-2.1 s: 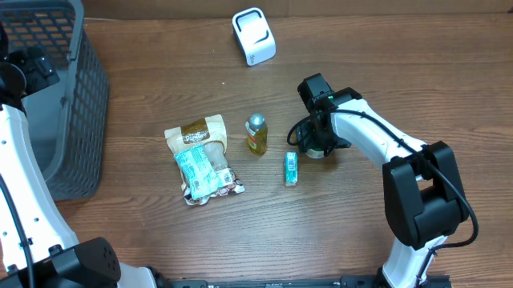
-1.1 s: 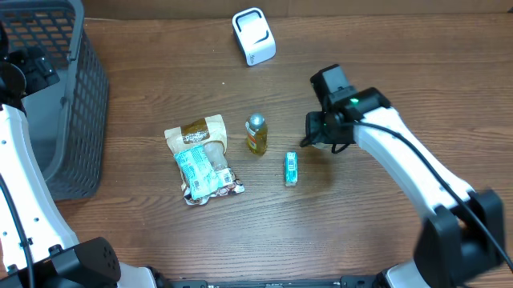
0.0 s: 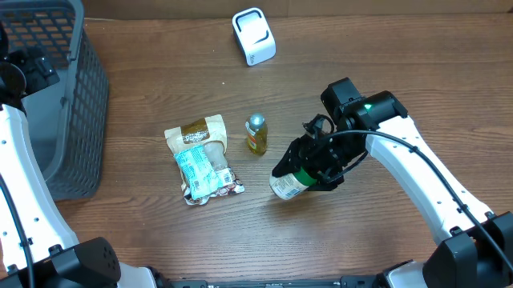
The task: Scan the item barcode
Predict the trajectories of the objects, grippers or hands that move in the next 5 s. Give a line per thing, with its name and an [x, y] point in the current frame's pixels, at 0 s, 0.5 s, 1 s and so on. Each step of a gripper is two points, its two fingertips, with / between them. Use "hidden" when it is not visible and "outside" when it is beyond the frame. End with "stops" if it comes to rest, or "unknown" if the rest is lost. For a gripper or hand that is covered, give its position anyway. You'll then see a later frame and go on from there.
white jar with green lid: [292, 182] [291, 182] [288, 181] [285, 181] [283, 181] [283, 180] [304, 154] [307, 107] [284, 51] [265, 37] [260, 26]
robot's right gripper: [278, 176]/[298, 187] [277, 174]/[296, 191] [273, 175]/[292, 192] [269, 173]/[286, 193] [269, 173]/[286, 194] [269, 172]/[286, 192] [301, 144]/[322, 156] [300, 99]/[325, 99] [274, 58]/[299, 54] [255, 42]/[277, 36] [249, 32]/[270, 26]

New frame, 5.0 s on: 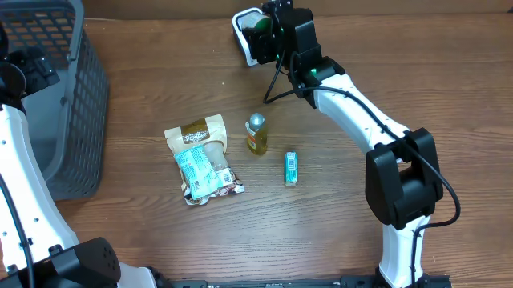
white jar with green lid: [260, 26] [254, 18] [255, 19] [256, 12] [256, 13] [257, 19] [257, 26] [270, 20] [283, 15] [304, 31] [339, 78]
robot's right gripper: [249, 32]/[270, 26] [245, 26]/[266, 20] [248, 26]/[268, 21] [249, 16]/[270, 11] [250, 24]/[270, 19] [251, 30]/[270, 27] [248, 30]/[267, 27] [246, 20]/[266, 17] [260, 18]/[278, 16] [287, 34]/[306, 37] [321, 94]/[342, 98]

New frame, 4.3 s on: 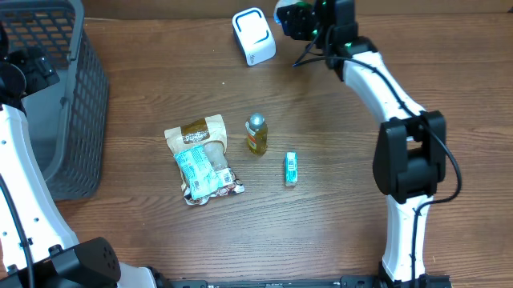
white jar with green lid: [290, 12] [325, 59] [360, 106] [390, 118] [390, 122] [384, 127] [384, 138] [382, 148] [380, 153] stops
robot's right gripper: [283, 15]/[302, 17] [300, 73]/[320, 77] [351, 106]/[373, 111] [380, 117]/[402, 124] [379, 122]/[401, 129] [371, 127]/[393, 136] [377, 124]/[399, 135] [371, 148]/[391, 159] [365, 145]/[399, 162] [356, 104]/[386, 115] [303, 146]/[319, 146]

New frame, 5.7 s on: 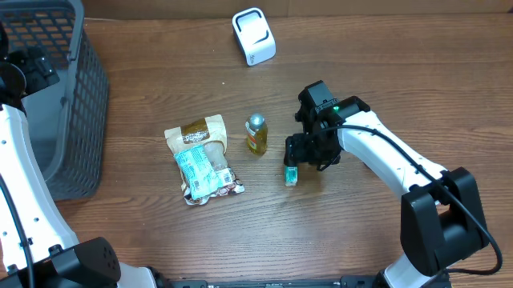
small teal tissue pack: [291, 169] [291, 169] [291, 169] [291, 169] [291, 169] [290, 169] [280, 170] [273, 170] [273, 171] [275, 172] hidden
robot's right gripper: [288, 163]/[312, 161] [300, 162]/[300, 162] [305, 161]/[305, 161] [306, 163]/[306, 163] [307, 164]/[307, 164] [307, 172]/[307, 172] [286, 172]/[290, 172] [279, 167]/[288, 168] [279, 172]/[286, 173] [297, 168]/[297, 168] [324, 162]/[324, 162]

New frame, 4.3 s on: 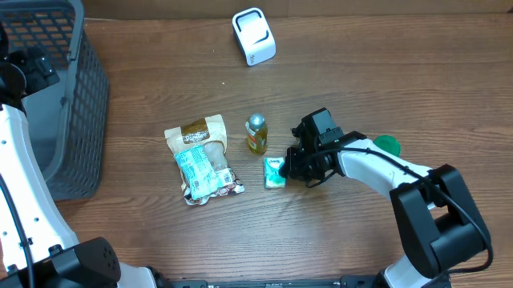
small teal tissue pack: [275, 172] hidden hidden hidden hidden [313, 168] [313, 168] [313, 168] [313, 168] [313, 168] [313, 160]
robot's right gripper: [283, 173]/[283, 173] [321, 160]/[321, 160] [319, 165]/[319, 165] [315, 165]/[321, 164] [308, 166]/[316, 165] [299, 160]/[313, 158] [299, 151]/[331, 148] [295, 162]/[330, 156] [302, 167]/[324, 163] [307, 167]/[319, 165] [314, 168]/[316, 167]

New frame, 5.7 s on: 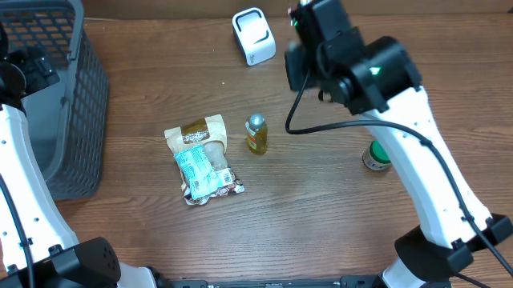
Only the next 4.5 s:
small teal tissue pack: [295, 51] [278, 10] [252, 5] [244, 5] hidden hidden hidden hidden hidden hidden
robot's right gripper: [304, 63]/[306, 62] [284, 12]/[286, 12] [257, 13]/[258, 13] [251, 13]/[252, 13] [252, 6]/[253, 5] [249, 11]/[250, 10] [252, 23]/[253, 22] [262, 28]/[263, 28] [260, 32]/[261, 32] [283, 44]/[284, 43]

